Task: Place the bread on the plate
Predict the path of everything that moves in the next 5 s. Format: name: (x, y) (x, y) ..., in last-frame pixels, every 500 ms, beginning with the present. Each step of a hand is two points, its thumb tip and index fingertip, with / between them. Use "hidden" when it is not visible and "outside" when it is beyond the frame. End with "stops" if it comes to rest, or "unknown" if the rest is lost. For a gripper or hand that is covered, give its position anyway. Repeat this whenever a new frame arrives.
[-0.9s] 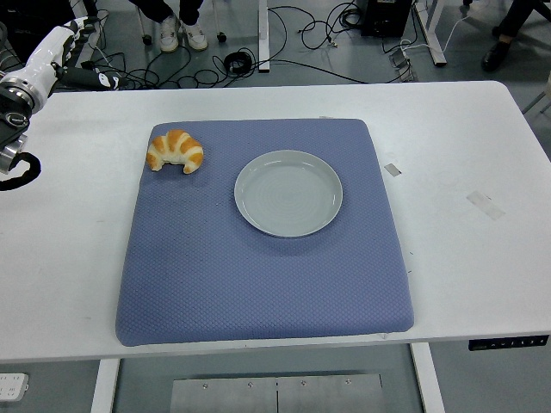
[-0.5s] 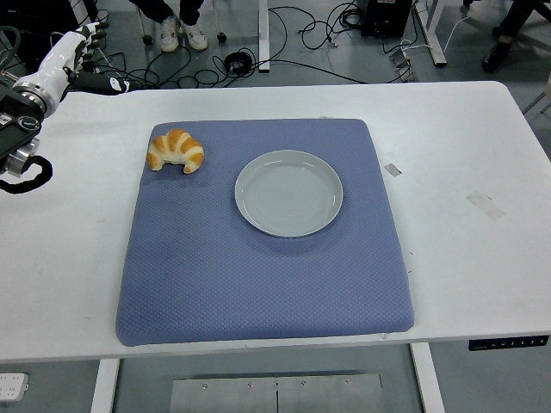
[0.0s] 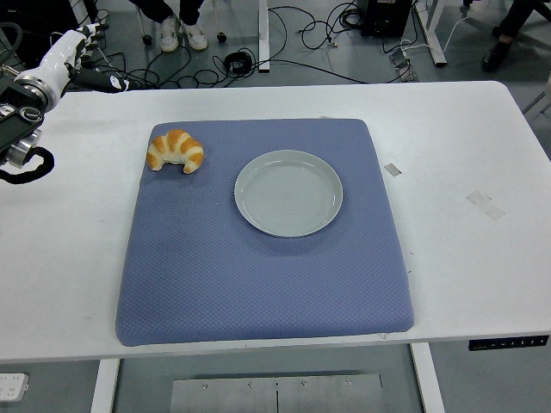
croissant: (176, 151) (176, 151) (176, 151) (176, 151) (176, 151) (176, 151) (176, 151) (176, 151) (176, 151) (178, 151) (187, 142)
white and black robot hand: (128, 85)/(108, 27) (158, 100)/(145, 36) (166, 122)/(157, 56) (169, 141)/(164, 77) (170, 160)/(173, 98) (174, 165)/(179, 104) (178, 172)/(186, 113) (180, 171)/(186, 112) (184, 167)/(191, 115) (182, 166)/(191, 126) (190, 156)/(199, 123)

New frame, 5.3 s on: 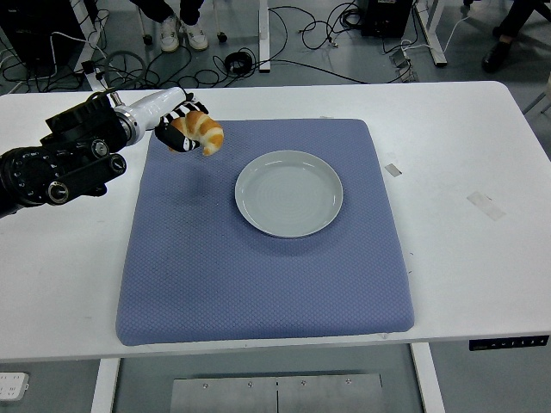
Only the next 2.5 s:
croissant: (196, 132) (263, 147) (281, 165) (284, 178) (287, 187) (284, 189)
white and black robot hand: (199, 145)/(208, 113) (263, 160)/(278, 128) (280, 178)/(299, 147) (282, 191)/(303, 151) (285, 200)/(308, 140) (238, 136)/(251, 65)

